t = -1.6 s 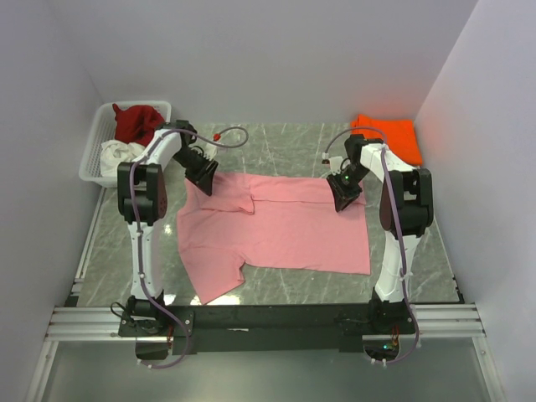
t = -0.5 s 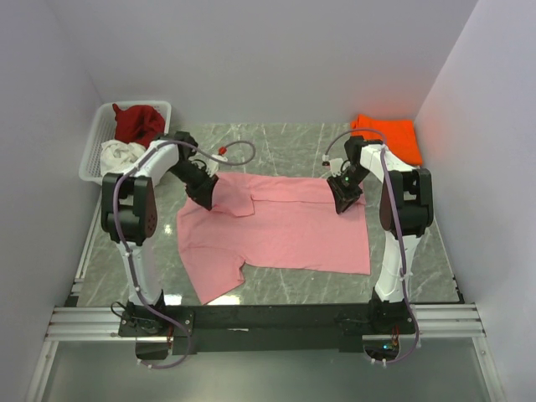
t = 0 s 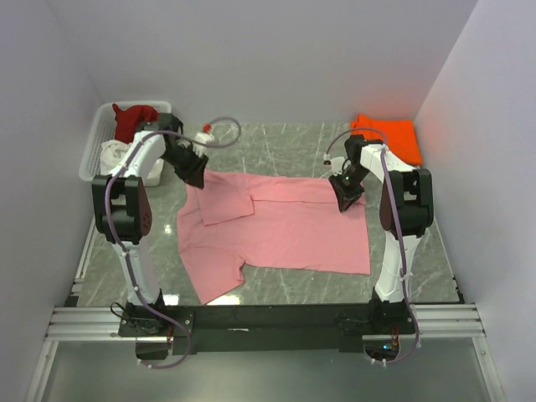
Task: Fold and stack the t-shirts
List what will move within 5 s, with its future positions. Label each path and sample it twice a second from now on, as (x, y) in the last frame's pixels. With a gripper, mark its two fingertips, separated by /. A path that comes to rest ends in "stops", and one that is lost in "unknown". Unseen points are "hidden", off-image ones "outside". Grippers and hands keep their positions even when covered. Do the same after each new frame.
pink t-shirt: (266, 229) (267, 222) (267, 216) (268, 210) (268, 210) (268, 210) (268, 210) (268, 210) (268, 210) (271, 213) (274, 206)
robot's left gripper: (201, 184)/(205, 189) (201, 181)/(206, 182) (196, 174)/(203, 175) (197, 160)/(212, 166) (200, 242)/(205, 260) (203, 253)/(207, 269) (208, 253)/(211, 271) (211, 260)/(213, 279) (211, 269)/(211, 269) (201, 252)/(201, 252) (207, 202)/(207, 202)
robot's right gripper: (341, 211)/(343, 210) (350, 204)/(352, 204) (355, 189)/(355, 189) (347, 178)/(355, 173) (358, 244)/(367, 233) (363, 254)/(367, 247) (362, 246)/(365, 238) (364, 243)/(364, 242) (365, 243)/(365, 243) (373, 247)/(373, 247) (372, 215)/(372, 215)

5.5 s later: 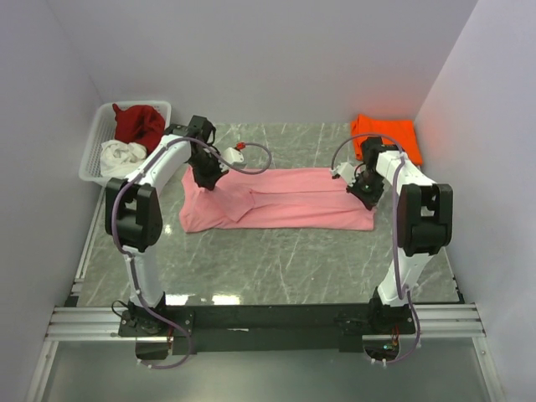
robot's left gripper: (213, 189)/(213, 189) (213, 184)/(213, 184) (211, 184)/(211, 184) (206, 172)/(209, 179) (186, 203)/(195, 206) (187, 218)/(198, 220) (192, 219)/(194, 219) (186, 214)/(186, 214) (182, 211)/(189, 212) (206, 209)/(211, 211) (211, 216)/(214, 216)
robot's right gripper: (369, 209)/(369, 209) (367, 205)/(367, 205) (367, 201)/(367, 201) (368, 203)/(374, 197) (370, 218)/(378, 216) (364, 224)/(372, 224) (367, 226)/(367, 226) (369, 226)/(369, 226) (373, 216)/(375, 215) (355, 186)/(358, 185) (349, 189)/(350, 188)

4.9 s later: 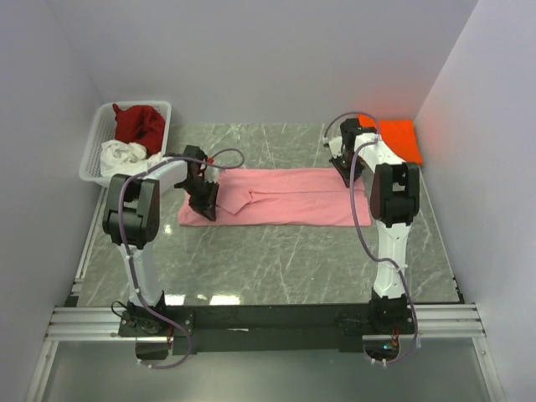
pink t-shirt: (274, 197) (280, 199) (277, 204) (275, 210) (273, 214) (273, 214) (273, 214) (273, 214) (273, 214) (270, 213) (259, 210)
robot's left gripper: (212, 219)/(214, 219) (213, 165)/(218, 166) (214, 153)/(223, 156) (215, 162)/(223, 164) (229, 171)/(238, 172) (228, 171)/(237, 171) (239, 172)/(239, 172) (242, 180)/(243, 179) (231, 172)/(237, 172) (236, 184)/(239, 184) (241, 167)/(247, 168)
robot's right gripper: (348, 187)/(349, 186) (335, 245)/(335, 245) (340, 234)/(340, 234) (328, 255)/(328, 255) (304, 246)/(305, 245) (308, 215)/(309, 214) (311, 214)/(312, 213) (311, 215)/(312, 213) (314, 225)/(314, 224) (306, 252)/(306, 252) (281, 252)/(281, 252)

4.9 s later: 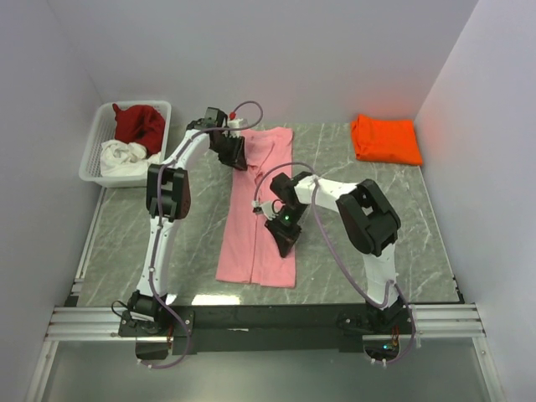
pink t-shirt: (260, 210) (258, 208) (258, 208) (258, 208) (258, 208) (258, 208) (259, 206) (261, 201) stops
robot's left gripper: (242, 169)/(247, 169) (231, 151)/(237, 152) (238, 170)/(241, 169) (231, 182)/(234, 181) (225, 185)/(229, 183) (236, 174)/(240, 174) (237, 182)/(241, 181) (238, 176)/(244, 175) (229, 146)/(245, 150) (223, 163)/(236, 184) (240, 258)/(237, 279)
robot's right gripper: (283, 256)/(283, 256) (291, 169)/(291, 169) (287, 164)/(287, 164) (285, 168)/(285, 168) (286, 167)/(286, 167) (275, 171)/(275, 171) (277, 192)/(277, 192) (285, 181)/(285, 181) (281, 159)/(287, 153) (281, 193)/(290, 170) (295, 276)/(295, 257)

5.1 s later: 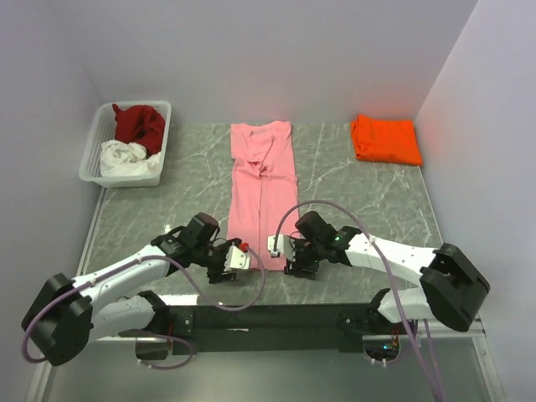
pink t-shirt: (263, 199) (263, 199) (263, 200) (262, 204) (263, 193) (262, 181) stops
robot's left gripper: (240, 260)/(237, 280) (238, 258)/(235, 274) (241, 264)/(241, 265) (244, 279)/(244, 280) (240, 239)/(240, 239) (237, 183)/(237, 183) (237, 176)/(237, 176) (227, 163)/(230, 174) (230, 212)/(230, 226) (234, 216)/(233, 228) (234, 220)/(233, 224)
robot's right gripper: (295, 276)/(295, 258) (291, 268)/(291, 259) (290, 262)/(290, 262) (288, 274)/(288, 274) (287, 225)/(287, 225) (286, 184)/(286, 184) (286, 177)/(286, 177) (294, 177)/(297, 170) (287, 221)/(288, 213) (292, 222)/(292, 215) (293, 224)/(293, 216)

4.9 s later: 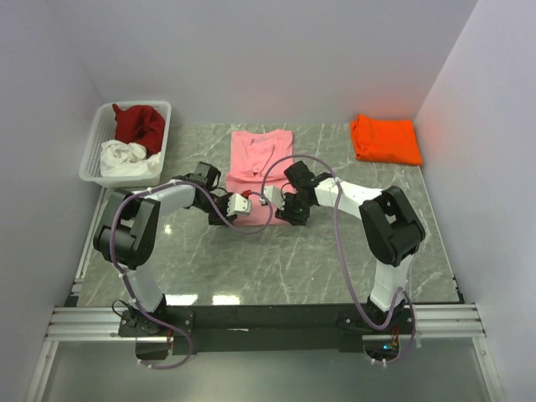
pink t-shirt: (261, 178) (261, 178) (261, 176) (262, 171) (262, 184) (260, 204) (259, 221) stops
robot's left gripper: (234, 219)/(233, 225) (234, 219)/(233, 224) (233, 222)/(233, 222) (230, 196)/(230, 196) (229, 228)/(229, 228) (224, 211)/(224, 211) (225, 191)/(225, 191) (227, 186)/(227, 186) (225, 179)/(226, 185) (231, 192)/(238, 198) (248, 244)/(254, 240)
robot's right gripper: (293, 225)/(293, 216) (290, 224)/(291, 216) (291, 222)/(291, 222) (294, 196)/(294, 196) (300, 231)/(300, 231) (300, 218)/(300, 218) (295, 194)/(295, 194) (292, 186)/(292, 186) (290, 185)/(292, 179) (281, 198)/(289, 192) (267, 243)/(272, 244)

